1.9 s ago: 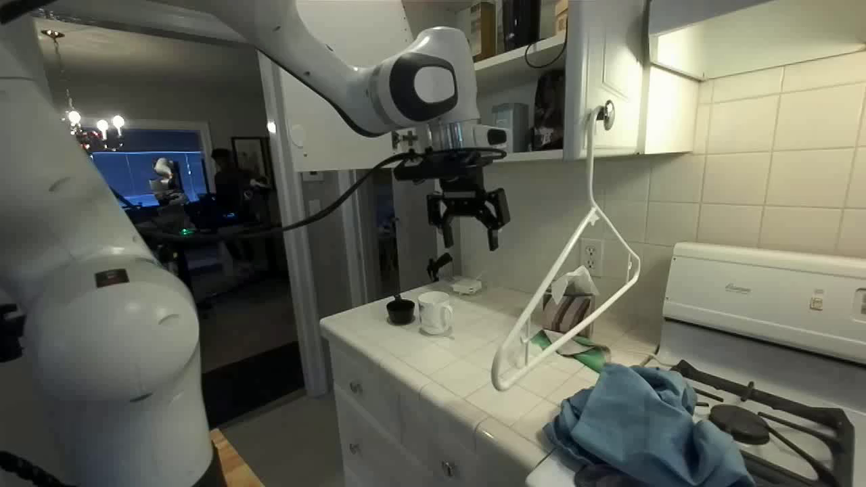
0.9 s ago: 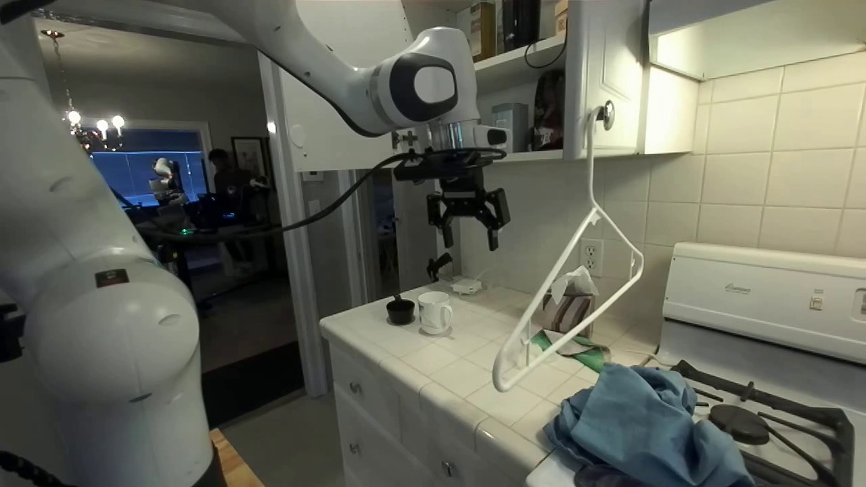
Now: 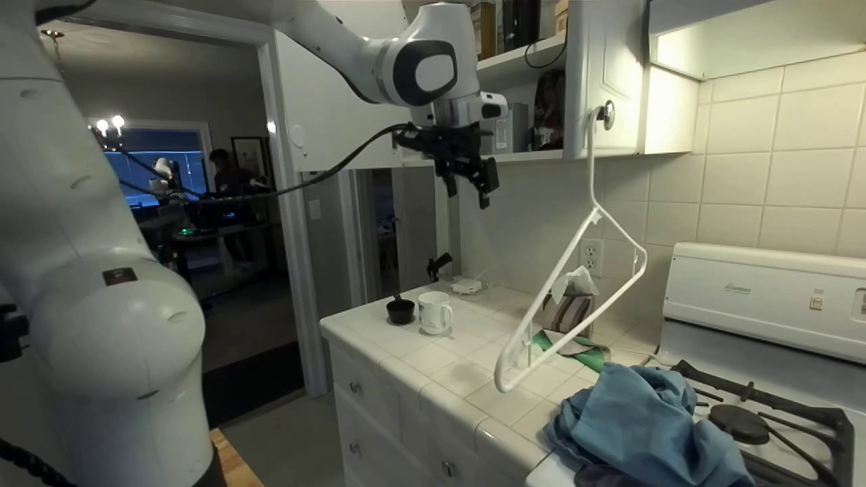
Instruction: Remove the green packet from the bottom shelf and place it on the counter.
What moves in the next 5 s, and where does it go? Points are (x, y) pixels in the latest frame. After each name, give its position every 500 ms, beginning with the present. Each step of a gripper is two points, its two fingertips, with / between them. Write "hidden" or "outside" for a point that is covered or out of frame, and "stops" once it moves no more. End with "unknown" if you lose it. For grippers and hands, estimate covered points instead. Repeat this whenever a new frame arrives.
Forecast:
green coffee packet: (549, 114) (549, 114) (549, 114) (549, 114) (549, 114) (549, 114) (551, 114) (554, 112) (552, 100) (538, 93) (526, 162)
gripper: (486, 208)/(456, 198) (512, 144)/(487, 132) (538, 122)/(517, 104) (561, 135)/(543, 112) (570, 143)/(556, 118) (565, 139)/(555, 119) (564, 135)/(562, 129) (552, 134)/(552, 134) (532, 106)/(532, 105) (519, 94)/(519, 93) (519, 159)/(519, 159)

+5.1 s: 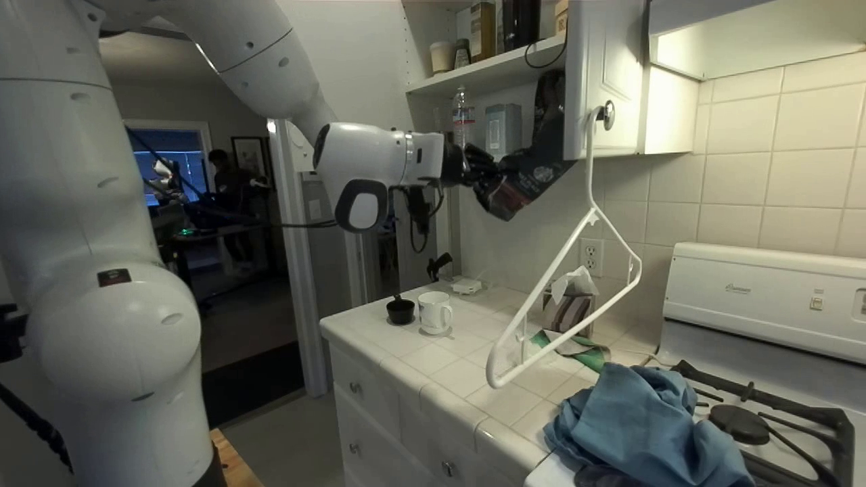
green coffee packet: (525, 173) (512, 247) (521, 260) (519, 248) (518, 249) (523, 254) (527, 260) (533, 266) stops
gripper: (515, 174)/(515, 174) (494, 251)/(494, 251) (506, 265)/(506, 265) (511, 248)/(510, 248) (510, 252)/(509, 252) (510, 252)/(509, 252) (511, 260)/(511, 260) (522, 269)/(522, 269) stops

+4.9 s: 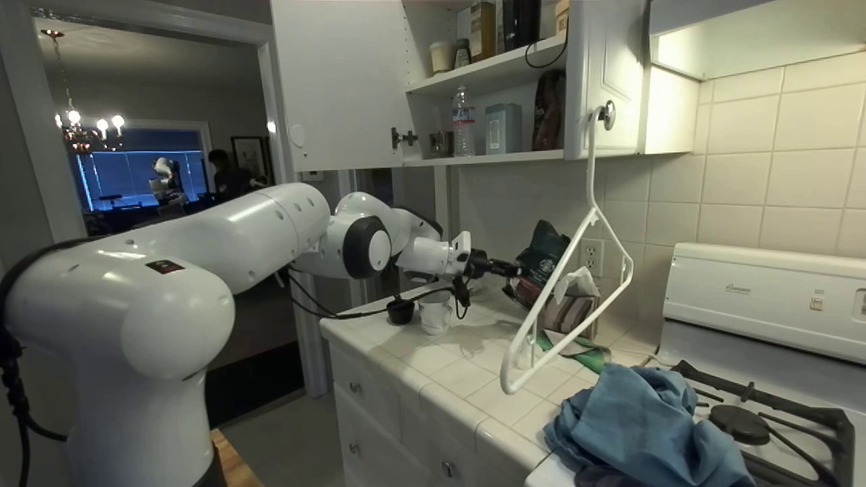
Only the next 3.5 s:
green coffee packet: (537, 268) (539, 270) (539, 276) (544, 300) stops
gripper: (528, 271)/(528, 271) (528, 271)/(528, 271) (529, 280)/(529, 280) (530, 283)/(525, 281) (517, 275)/(506, 270) (510, 255)/(498, 250) (508, 252)/(492, 255) (498, 277)/(479, 280)

